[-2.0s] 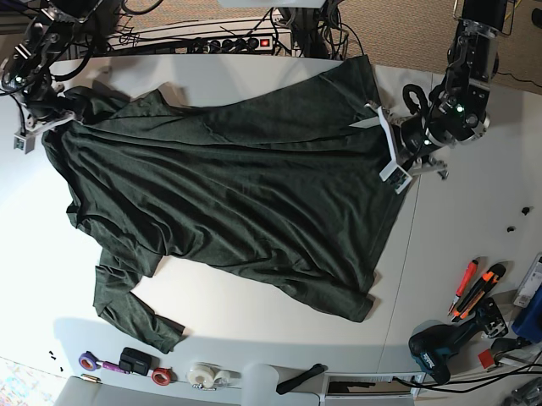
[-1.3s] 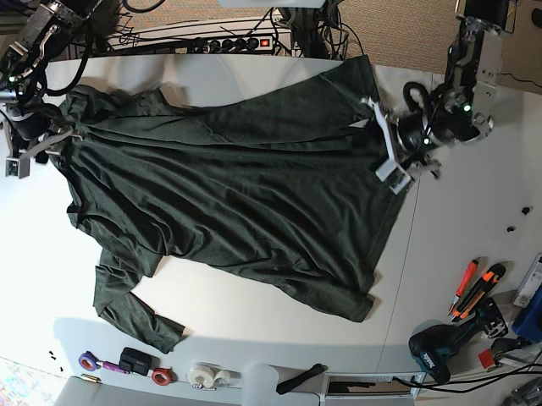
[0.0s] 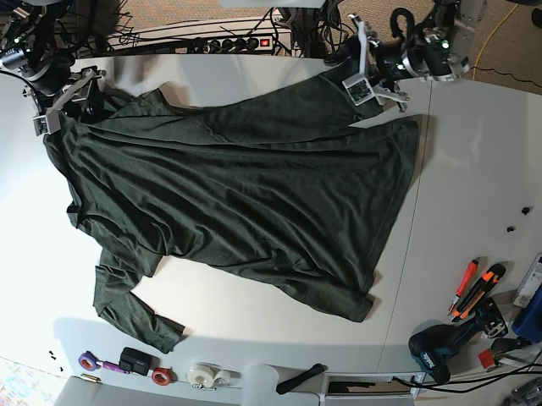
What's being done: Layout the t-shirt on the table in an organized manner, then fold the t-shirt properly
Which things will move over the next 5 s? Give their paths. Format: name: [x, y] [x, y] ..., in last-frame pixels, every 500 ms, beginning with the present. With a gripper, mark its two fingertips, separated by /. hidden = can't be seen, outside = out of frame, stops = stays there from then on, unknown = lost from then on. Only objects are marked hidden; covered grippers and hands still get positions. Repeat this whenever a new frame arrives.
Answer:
robot's left gripper: [341, 89]/[328, 67] [334, 84]/[334, 84] [330, 161]/[329, 159] [345, 220]/[344, 219] [325, 223]/[324, 222] [326, 226]/[325, 225] [327, 223]/[326, 222] [328, 219]/[327, 218] stops
robot's right gripper: [104, 102]/[85, 105] [104, 102]/[85, 106] [104, 103]/[85, 106] [101, 122]/[82, 125] [120, 108]/[98, 114] [124, 119]/[102, 125] [121, 116]/[119, 116] [116, 111]/[114, 112] [119, 109]/[111, 112] [121, 108]/[108, 113] [121, 106]/[117, 107]

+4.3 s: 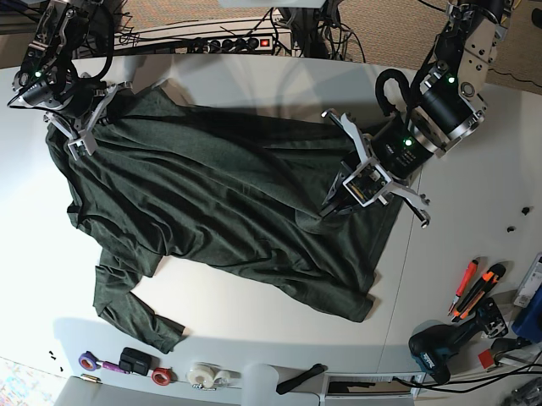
robot's left gripper: [328, 219]/[327, 218] [328, 219]/[327, 218] [328, 219]/[327, 218] [328, 218]/[327, 217] [341, 192]/[340, 191] [357, 194]/[356, 193] [386, 191]/[365, 174] [371, 183]/[352, 165] [371, 183]/[351, 165] [362, 136]/[349, 113] [371, 136]/[361, 112]
robot's right gripper: [116, 110]/[114, 111] [121, 102]/[108, 106] [123, 106]/[121, 106] [117, 123]/[115, 124] [97, 151]/[95, 152] [95, 149]/[92, 149] [94, 140]/[77, 146] [83, 115]/[69, 113] [88, 116]/[76, 111] [74, 129]/[74, 129] [67, 134]/[66, 134]

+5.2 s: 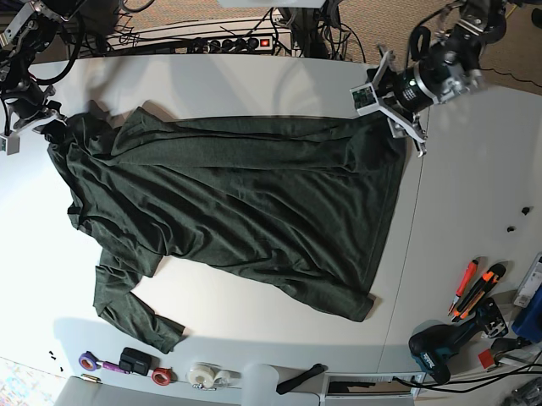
dark green long-sleeve t-shirt: [231, 201] [231, 201] [231, 200] [231, 200] [232, 200] [234, 198] [233, 191] [232, 179] [231, 167] [227, 169] [223, 175]
robot's left gripper: [369, 138]/[360, 115] [379, 135]/[371, 114] [360, 124]/[352, 101] [354, 132]/[344, 109] [353, 133]/[342, 112] [363, 124]/[362, 122] [375, 115]/[374, 113] [382, 101]/[381, 99] [394, 97]/[393, 95] [383, 121]/[382, 119] [362, 151]/[360, 149]
robot's right gripper: [67, 134]/[66, 134] [67, 134]/[67, 134] [67, 134]/[67, 134] [70, 133]/[69, 133] [70, 133]/[70, 133] [72, 131]/[71, 131] [51, 117]/[50, 117] [52, 87]/[51, 87] [14, 84]/[14, 84] [13, 89]/[12, 89] [39, 121]/[39, 121]

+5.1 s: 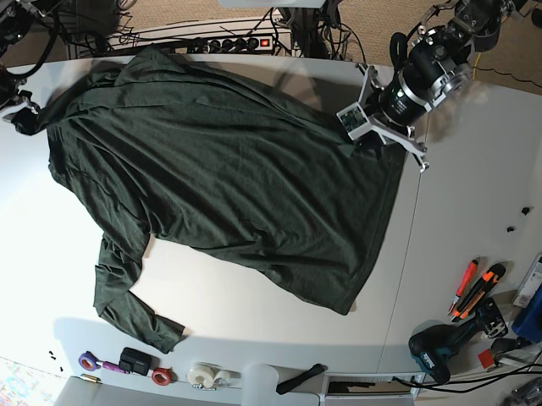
dark green long-sleeve t-shirt: [223, 176] [221, 202] [221, 202] [223, 184] [223, 196] [224, 189] stops
robot's left gripper: [359, 154]/[357, 152] [392, 181]/[391, 180] [389, 183]/[387, 181] [390, 142]/[389, 140] [396, 151]/[394, 149] [406, 169]/[404, 167] [411, 177]/[402, 168] [430, 200]/[409, 182] [453, 248]/[451, 246] [407, 190]/[407, 189] [371, 182]/[370, 182]
robot's right gripper: [37, 126]/[36, 125] [24, 126]/[24, 125] [26, 125]/[25, 125] [17, 101]/[17, 100] [16, 123]/[16, 122] [45, 130]/[44, 130] [41, 127]/[41, 127] [43, 138]/[28, 137] [16, 151]/[16, 151] [51, 148]/[51, 148] [57, 188]/[57, 188]

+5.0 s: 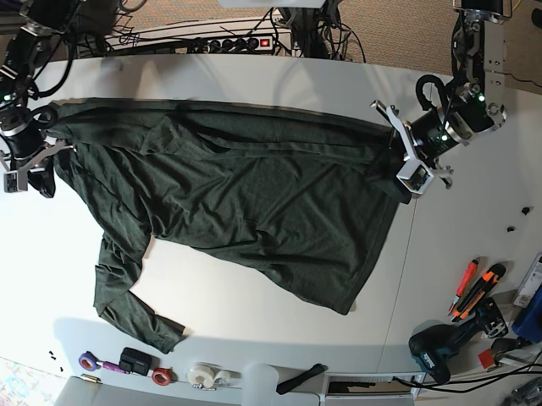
dark green long-sleeve t-shirt: [227, 188] [227, 187] [227, 187] [225, 178] [227, 161] [229, 157] [226, 154] stops
robot's left gripper: [371, 182]/[370, 182] [381, 173]/[380, 173] [391, 166]/[390, 166] [386, 143]/[385, 143] [401, 113]/[400, 113] [417, 113]/[416, 112] [415, 135]/[401, 127] [416, 187]/[400, 176] [470, 237]/[452, 232] [472, 231]/[454, 227] [472, 230]/[454, 225]
robot's right gripper: [57, 188]/[57, 188] [53, 161]/[53, 161] [75, 130]/[75, 130] [73, 118]/[73, 118] [67, 106]/[67, 106] [74, 100]/[73, 100] [72, 96]/[63, 95] [35, 126]/[27, 122] [76, 198]/[62, 195] [108, 283]/[87, 282] [156, 262]/[136, 265]

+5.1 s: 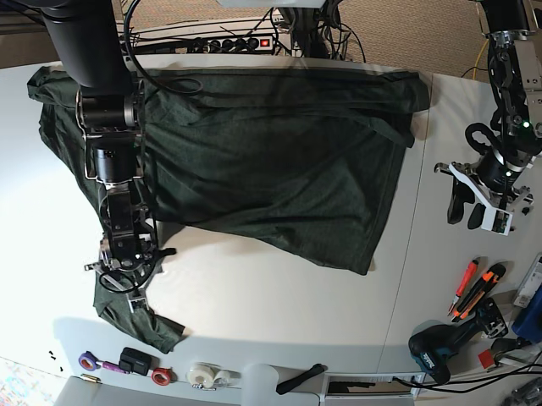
robot's left gripper: [472, 229]/[454, 224] [471, 229]/[453, 224] [469, 228]/[455, 225] [468, 229]/[454, 225] [466, 228]/[452, 224] [435, 219]/[434, 219] [423, 209]/[423, 208] [422, 210]/[422, 210] [421, 210]/[421, 210] [421, 210]/[421, 210] [431, 215]/[423, 210]
robot's right gripper: [147, 260]/[127, 263] [145, 253]/[125, 256] [96, 274]/[95, 274] [57, 234]/[56, 234] [73, 232]/[56, 230] [77, 226]/[77, 226] [28, 192]/[27, 192] [66, 215]/[55, 207] [82, 223]/[77, 219] [88, 277]/[87, 276] [153, 282]/[145, 282]

